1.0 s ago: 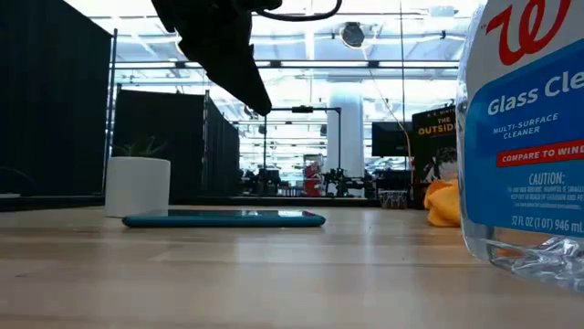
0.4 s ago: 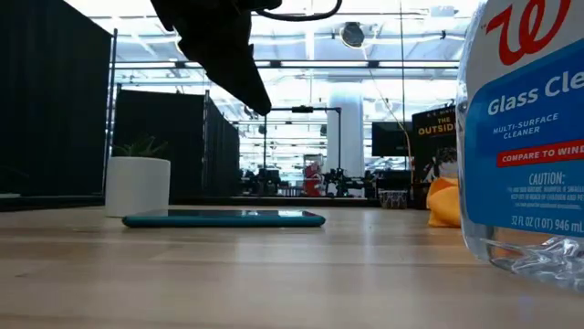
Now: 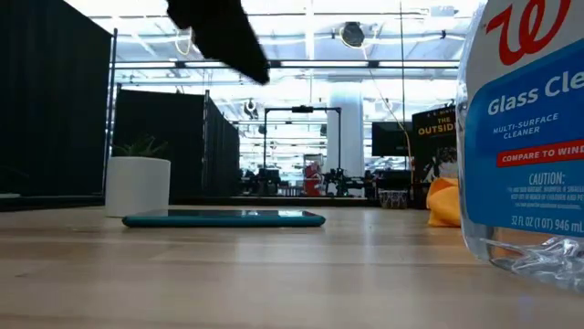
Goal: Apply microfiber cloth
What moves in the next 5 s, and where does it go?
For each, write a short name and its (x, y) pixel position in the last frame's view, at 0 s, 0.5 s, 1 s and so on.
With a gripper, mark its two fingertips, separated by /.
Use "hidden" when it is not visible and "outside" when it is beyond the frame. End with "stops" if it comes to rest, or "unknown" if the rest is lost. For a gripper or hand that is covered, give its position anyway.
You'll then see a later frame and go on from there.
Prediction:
black robot gripper: (268, 77)/(263, 83) (248, 14)/(198, 15) (204, 62)/(158, 73) (195, 65)/(147, 83) (187, 58)/(148, 87) (177, 61)/(145, 96) (158, 94)/(127, 118) (151, 90)/(111, 117) (151, 85)/(109, 113) stops

